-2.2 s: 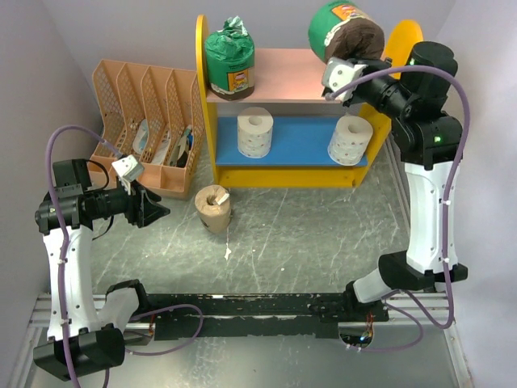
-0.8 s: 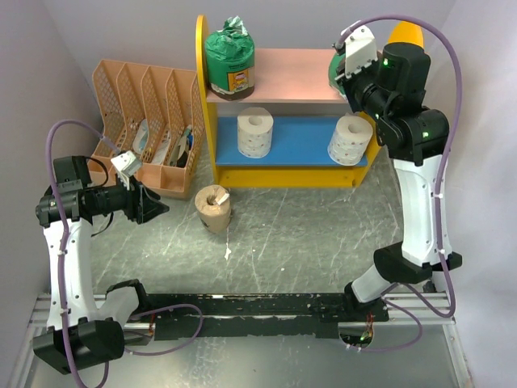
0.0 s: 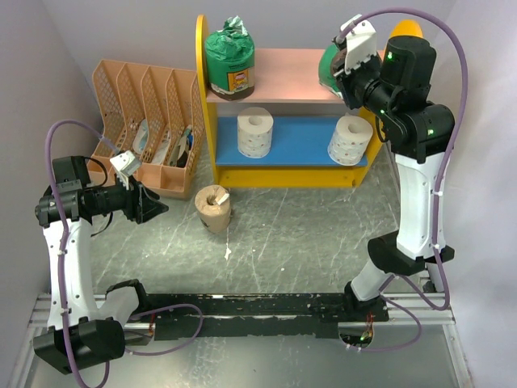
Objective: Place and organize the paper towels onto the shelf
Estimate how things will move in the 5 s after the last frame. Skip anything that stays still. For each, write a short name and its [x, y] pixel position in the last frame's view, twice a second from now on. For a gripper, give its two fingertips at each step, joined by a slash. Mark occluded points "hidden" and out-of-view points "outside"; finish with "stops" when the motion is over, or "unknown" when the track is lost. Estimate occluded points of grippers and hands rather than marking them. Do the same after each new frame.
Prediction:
green and brown wrapped paper roll: [349, 71] [340, 81] [338, 79] [339, 74] [340, 70] [356, 65] [372, 62] stops
robot's left gripper: [159, 196]/[168, 206] [159, 196]/[168, 206] [158, 195]/[168, 206] [158, 195]/[167, 206] [157, 195]/[167, 206] [157, 195]/[166, 206] [156, 195]/[167, 206] [155, 194]/[166, 205] [155, 192]/[166, 204] [149, 188]/[166, 204] [181, 199]/[191, 222]
robot's right gripper: [340, 80]/[346, 76] [330, 85]/[343, 76] [328, 69]/[343, 58] [328, 53]/[344, 40] [323, 44]/[338, 31] [351, 36]/[367, 23] [353, 32]/[392, 5] [356, 16]/outside [295, 158]/[299, 117] [299, 230]/[292, 198] [325, 206]/[347, 185]

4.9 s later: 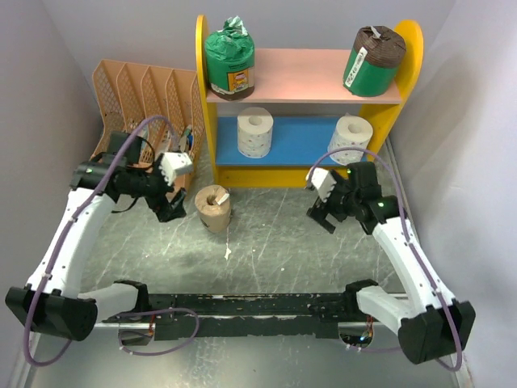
tan wrapped paper roll: [213, 209] [213, 209] [215, 207] [217, 205] [219, 202] [221, 198] [222, 197] [224, 197] [224, 197] [227, 195] [237, 188]
robot's left gripper: [174, 191]/[186, 214] [200, 204]/[205, 230] [207, 214]/[210, 239] [213, 198]/[217, 224] [217, 197]/[221, 222] [221, 193]/[225, 216] [222, 187]/[226, 211] [226, 192]/[229, 211] [227, 195]/[229, 204] [230, 203]/[230, 204] [241, 190]/[241, 191]
robot's right gripper: [316, 220]/[331, 194] [341, 200]/[369, 189] [358, 196]/[390, 192] [355, 197]/[385, 191] stops

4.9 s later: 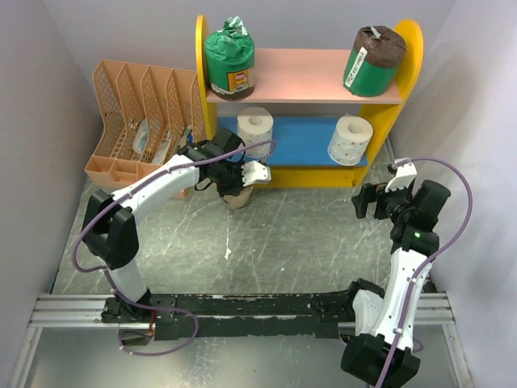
tan wrapped paper roll: [235, 188] [249, 192] [262, 184] [267, 182] stops
robot's left gripper: [239, 193]/[239, 194] [254, 196]/[254, 197] [267, 189]/[267, 190] [272, 186]/[272, 187] [275, 180]/[275, 185] [275, 171]/[276, 195] [273, 166]/[274, 191] [278, 160]/[279, 185] [285, 187]/[279, 215] [276, 208]/[266, 233] [274, 189]/[268, 212]

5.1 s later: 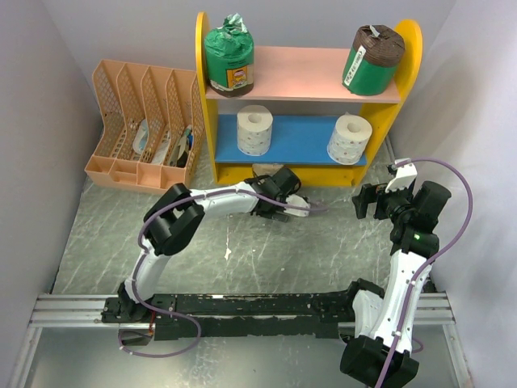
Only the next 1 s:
robot's left gripper: [273, 183]/[268, 206] [275, 175]/[270, 198] [301, 190]/[293, 217]

